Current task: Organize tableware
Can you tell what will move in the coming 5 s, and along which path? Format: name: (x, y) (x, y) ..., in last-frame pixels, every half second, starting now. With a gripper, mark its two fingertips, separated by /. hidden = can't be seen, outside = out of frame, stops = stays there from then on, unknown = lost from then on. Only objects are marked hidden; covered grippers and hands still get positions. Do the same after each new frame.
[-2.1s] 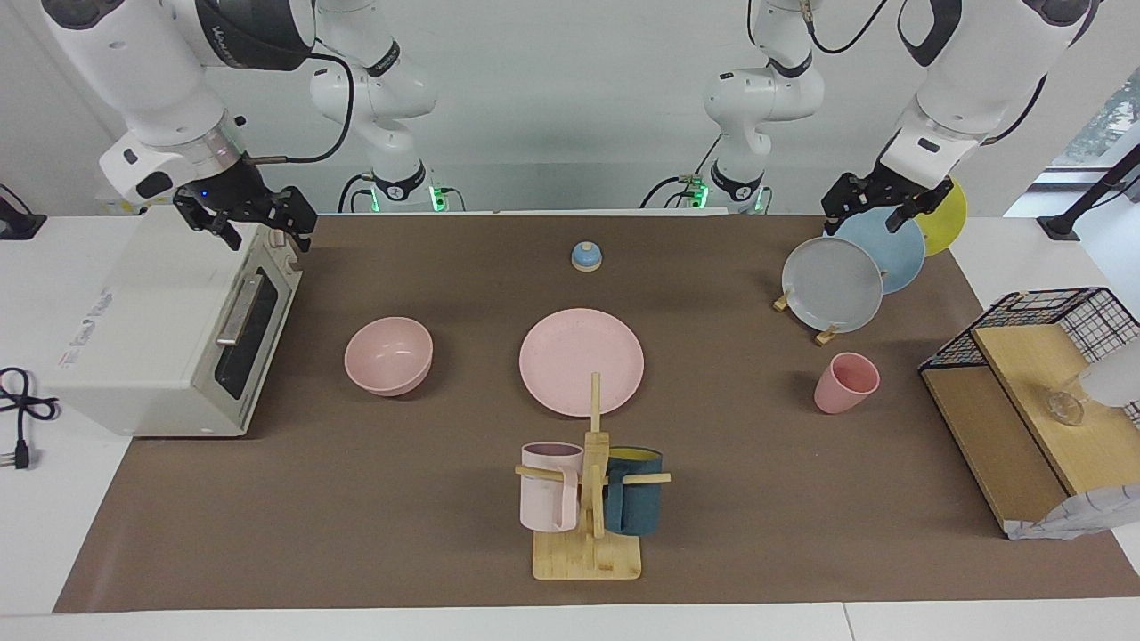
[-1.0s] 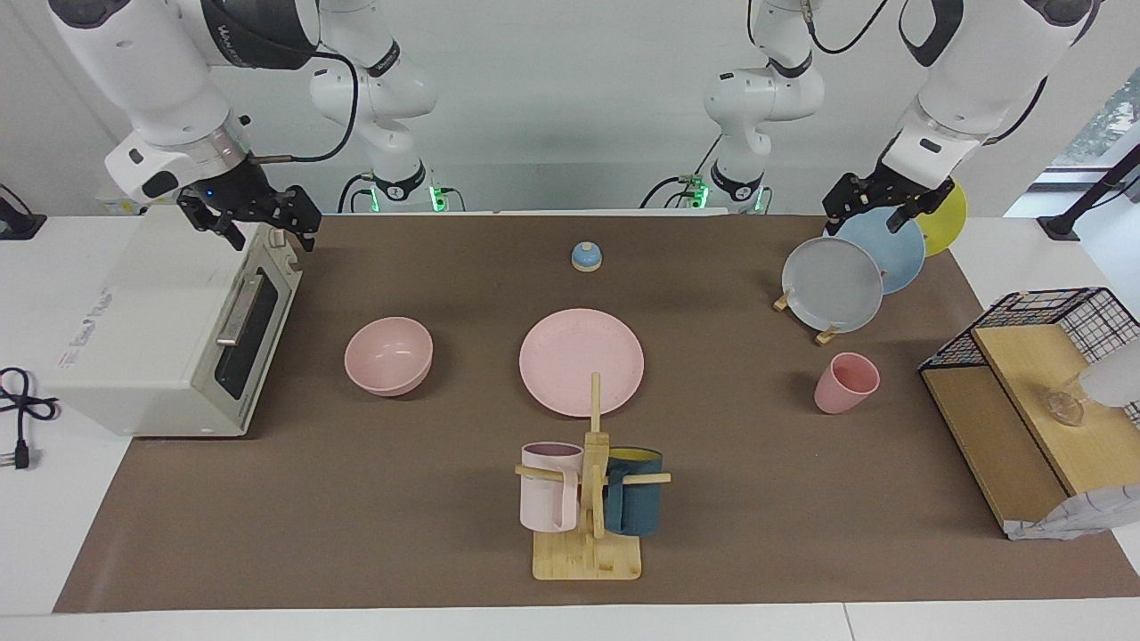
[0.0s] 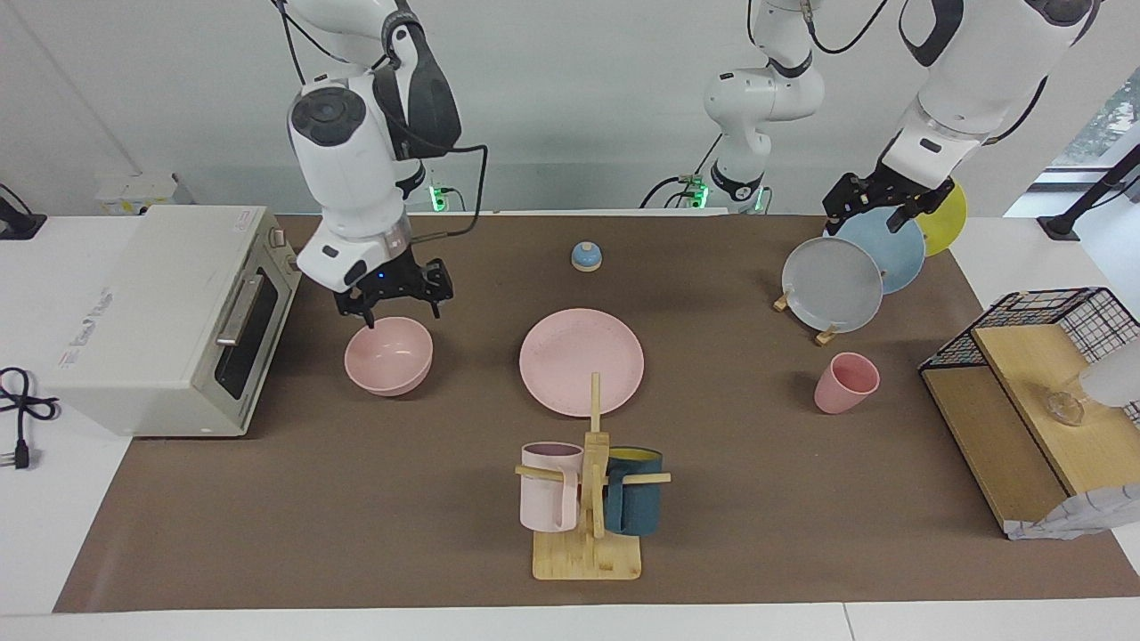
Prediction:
pink bowl: (388, 356) (388, 356) (388, 356) (387, 356) (433, 344) (525, 332) (563, 343) (571, 343) (579, 341) stops
robot's right gripper: (401, 351)/(458, 341) (411, 359)/(464, 353) (404, 354)/(451, 352) (425, 355)/(433, 355) (455, 345)/(458, 345) (571, 331)/(573, 331) (604, 344)/(606, 344) (611, 342)/(613, 342) (615, 341)/(618, 341) (580, 337)/(622, 338) (397, 299)/(460, 300)

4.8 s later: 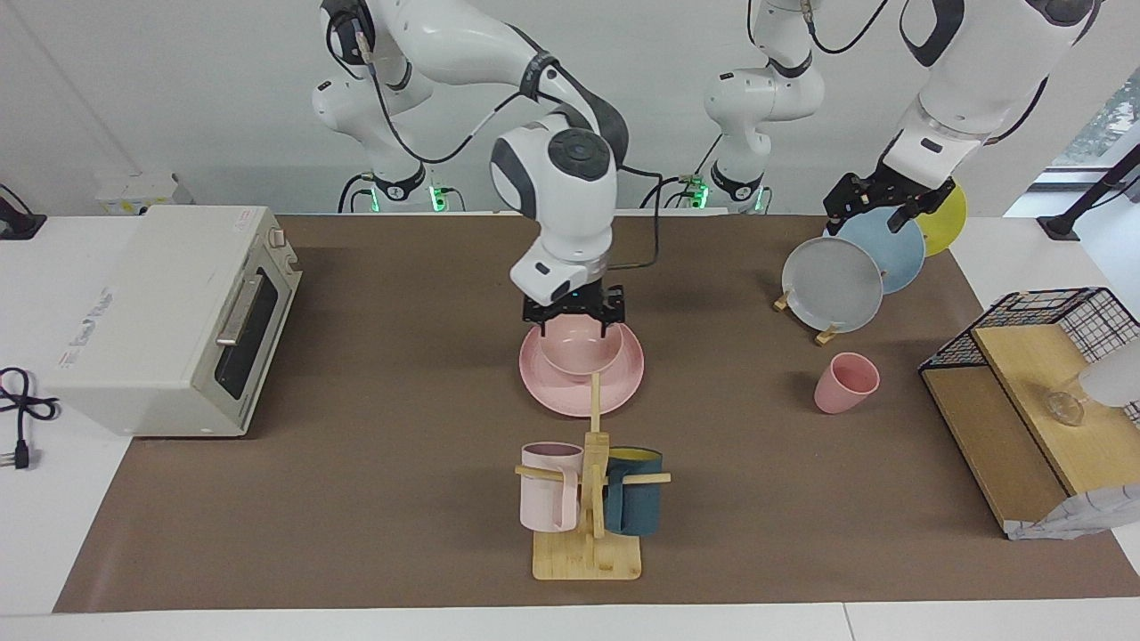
pink handleless cup: (846, 383) (846, 383) (846, 383) (846, 383) (846, 383) (846, 383) (846, 383) (847, 379) (814, 356) (709, 317) (648, 324)
robot's left gripper: (835, 232)/(891, 228) (835, 232)/(891, 228) (835, 232)/(891, 228) (839, 231)/(895, 228) (845, 288)/(897, 282) (817, 370)/(864, 364) (811, 376)/(856, 370) (819, 378)/(827, 377) (829, 353)/(832, 353) (652, 306)/(655, 305) (580, 326)/(583, 325)
robot's right gripper: (459, 319)/(518, 320) (304, 245)/(371, 244) (274, 244)/(337, 244) (252, 239)/(314, 240) (237, 237)/(300, 238) stops

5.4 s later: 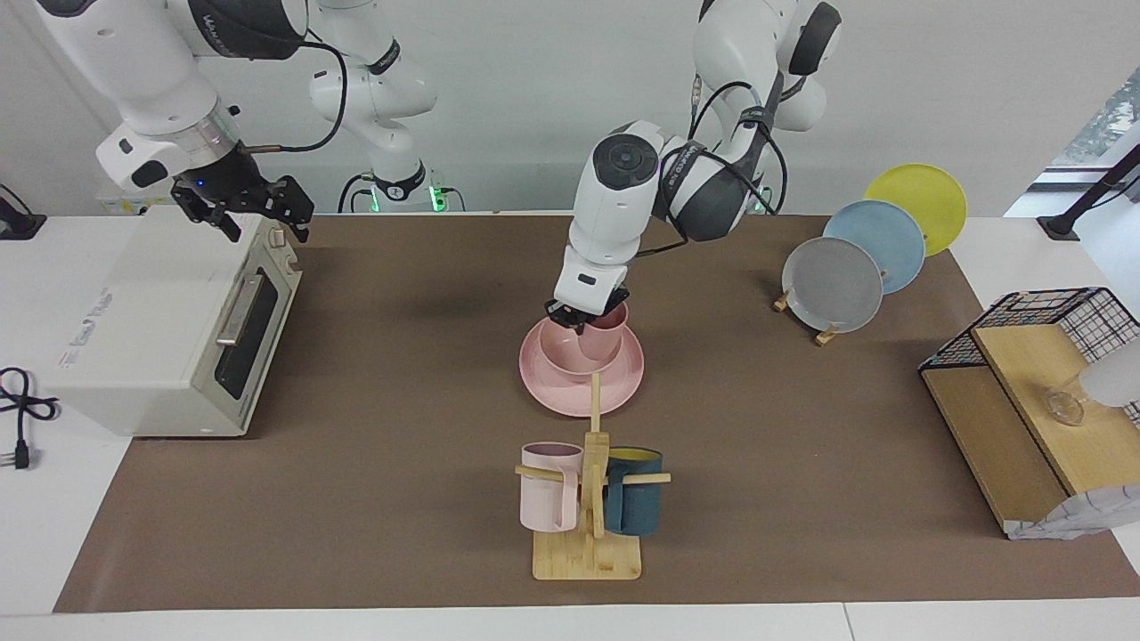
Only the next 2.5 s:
pink handleless cup: (602, 329) (588, 338) stops
robot's left gripper: (572, 343)/(575, 342) (566, 348)/(569, 347) (555, 351)/(583, 341) (686, 311)/(736, 294) (823, 260)/(877, 253) (810, 237)/(865, 231)

